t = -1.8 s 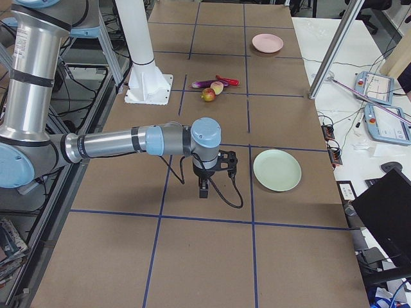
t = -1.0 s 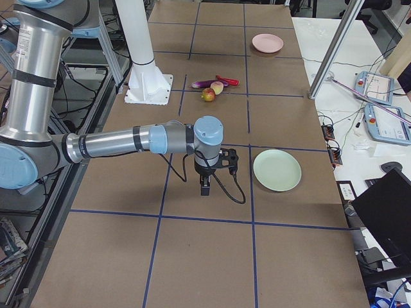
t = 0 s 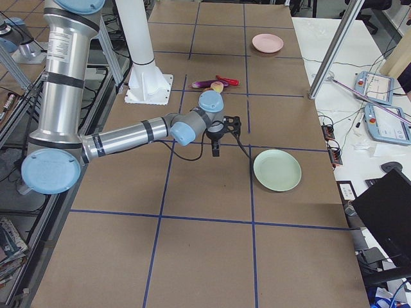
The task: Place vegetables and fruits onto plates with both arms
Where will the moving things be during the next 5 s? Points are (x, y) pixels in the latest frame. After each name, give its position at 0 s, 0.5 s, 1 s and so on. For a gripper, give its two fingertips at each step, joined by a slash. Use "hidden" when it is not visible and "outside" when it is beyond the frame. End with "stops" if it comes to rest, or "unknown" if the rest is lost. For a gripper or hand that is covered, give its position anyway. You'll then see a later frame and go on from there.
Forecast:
red-yellow pomegranate: (208, 95) (208, 95) (208, 95) (208, 95) (208, 95) (209, 95) (222, 105) (239, 117) (256, 135) (273, 161) (280, 172)
robot's left gripper: outside outside outside outside outside outside outside outside outside (221, 0)/(218, 4) (224, 10)/(222, 14)
robot's right gripper: (217, 136)/(217, 153) (218, 98)/(216, 112) (212, 79)/(212, 90) (210, 82)/(215, 91) (206, 88)/(212, 95) (206, 90)/(212, 97) (210, 91)/(215, 97) (231, 102)/(234, 110) (260, 133)/(262, 141) (277, 162)/(278, 171) (280, 160)/(280, 172)

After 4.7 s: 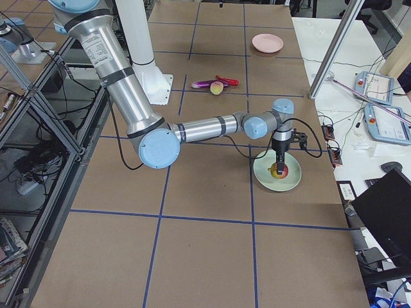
red-yellow pomegranate: (279, 171) (280, 173) (281, 176) (281, 179) stops
red chili pepper: (228, 81) (228, 81) (228, 81) (228, 81) (228, 81) (229, 81) (229, 81) (235, 72) (241, 61) (254, 48) (263, 43)
robot's left gripper: (222, 3)/(220, 8) (225, 17)/(224, 21) (225, 42)/(222, 46) (227, 66)/(224, 72) (233, 80)/(232, 85) (235, 81)/(234, 87) (236, 81)/(236, 86) (236, 82)/(236, 85) (246, 66)/(246, 68) (263, 45)/(264, 48) (273, 37)/(275, 40)
robot's right gripper: (278, 164)/(279, 174) (279, 152)/(280, 166) (266, 133)/(265, 150) (258, 125)/(256, 143) (256, 127)/(253, 145) (255, 129)/(252, 147) (254, 130)/(251, 148) (253, 131)/(250, 149) (250, 123)/(247, 140) (233, 89)/(230, 104) (219, 74)/(215, 87)

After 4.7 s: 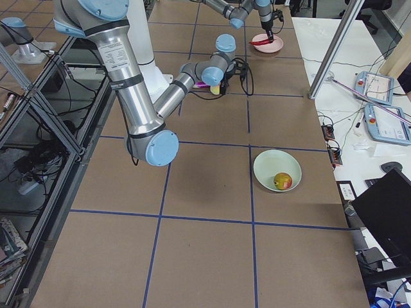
yellow-pink peach: (216, 88) (216, 88) (216, 88) (216, 88) (216, 88) (217, 88) (217, 88) (220, 87) (231, 94) (253, 113) (273, 143)
red chili pepper: (261, 42) (264, 43) (267, 45) stops
robot's left gripper: (269, 41)/(270, 44) (274, 37)/(276, 40) (277, 28)/(280, 36) (277, 27)/(281, 35) (276, 29)/(280, 36) (274, 31)/(278, 38) (273, 32)/(277, 39) (271, 35)/(276, 42) (262, 51)/(267, 57) (244, 62)/(248, 68) (226, 68)/(229, 75)
robot's right gripper: (228, 80)/(224, 94) (216, 74)/(212, 87) (219, 77)/(214, 88) (223, 77)/(217, 88) (223, 77)/(217, 86) (222, 79)/(216, 88) (220, 84)/(214, 93) (222, 84)/(216, 92) (231, 87)/(226, 95) (255, 108)/(252, 118) (280, 143)/(279, 154)

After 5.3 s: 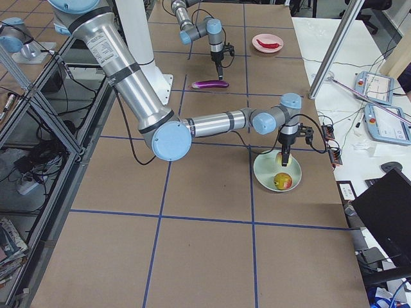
yellow-pink peach: (284, 158) (286, 163) (289, 168) (292, 173) stops
purple eggplant: (210, 84) (215, 81) (221, 77) (227, 72) (251, 46) (257, 42) (260, 41) (264, 39) stops
robot's left gripper: (218, 73)/(220, 81) (214, 79)/(215, 86) (213, 82)/(214, 88) (229, 71)/(230, 74) (253, 45)/(254, 48) (266, 30)/(267, 33) (269, 30)/(269, 33) (264, 35)/(265, 39) (264, 33)/(265, 39) (256, 22)/(255, 27) (240, 4)/(237, 7)
robot's right gripper: (284, 154)/(284, 166) (286, 151)/(286, 165) (285, 146)/(285, 160) (278, 139)/(277, 153) (255, 132)/(255, 148) (242, 130)/(241, 147) (236, 133)/(235, 149) (235, 130)/(234, 146) (234, 128)/(233, 145) (237, 138)/(235, 155) (228, 164)/(229, 185)

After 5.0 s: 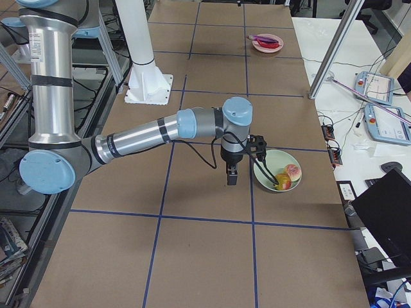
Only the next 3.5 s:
robot's left gripper: (241, 4)/(238, 8) outside outside outside stops
robot's right gripper: (229, 163)/(230, 183) (206, 176)/(207, 198) (201, 175)/(201, 197) (200, 175)/(200, 197) (200, 175)/(200, 197) (200, 174)/(201, 196) (199, 177)/(200, 199) (195, 177)/(196, 200)

